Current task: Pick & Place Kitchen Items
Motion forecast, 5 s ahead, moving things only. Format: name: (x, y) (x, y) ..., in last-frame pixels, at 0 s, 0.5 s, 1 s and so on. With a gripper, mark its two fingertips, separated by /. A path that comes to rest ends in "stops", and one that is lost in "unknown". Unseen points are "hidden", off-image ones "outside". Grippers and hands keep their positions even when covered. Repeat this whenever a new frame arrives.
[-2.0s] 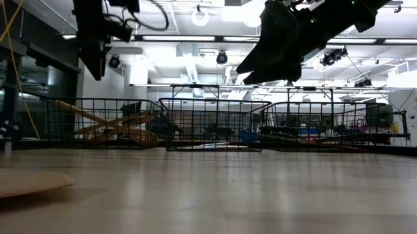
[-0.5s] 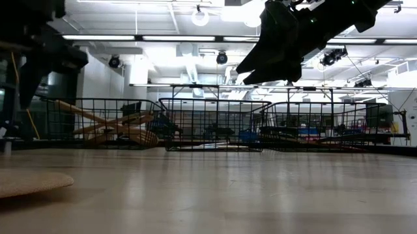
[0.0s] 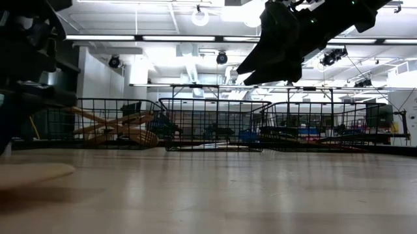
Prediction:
wooden spoon: (20, 176) (11, 182) (6, 184) hidden hidden (33, 177) (75, 153) (124, 79) (130, 69) (128, 71) (113, 87)
robot's left gripper: outside outside outside outside outside outside (14, 135)/outside (76, 79)/(70, 82) (103, 57)/(105, 61) (99, 73)/(101, 76) (84, 82)/(85, 85)

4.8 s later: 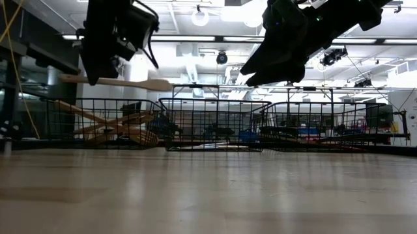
wooden spoon: (119, 83) (104, 95) (102, 99) (104, 109) (105, 118) stops
robot's left gripper: (91, 78)/(92, 82) (79, 84)/(79, 88) (76, 88)/(76, 91) (83, 96)/(83, 99) (81, 92)/(80, 100) (91, 79)/(92, 85) (153, 36)/(157, 30) (165, 35)/(167, 26) (147, 37)/(147, 25) (132, 43)/(132, 32) (127, 48)/(127, 36)
robot's right gripper: (243, 71)/(249, 82) (244, 72)/(249, 83) (244, 72)/(249, 83) (244, 72)/(249, 83) (244, 73)/(249, 84) (243, 71)/(248, 82) (250, 81)/(256, 92) (311, 37)/(300, 59) (324, 46)/(315, 65) (334, 50)/(323, 68) (335, 52)/(324, 69)

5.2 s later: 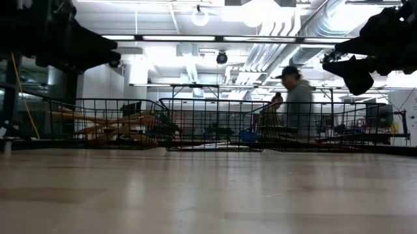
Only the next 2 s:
robot's left gripper: (123, 50)/(120, 38) (109, 31)/(97, 16) (90, 35)/(66, 19) (59, 23)/(14, 5) (62, 26)/(19, 8)

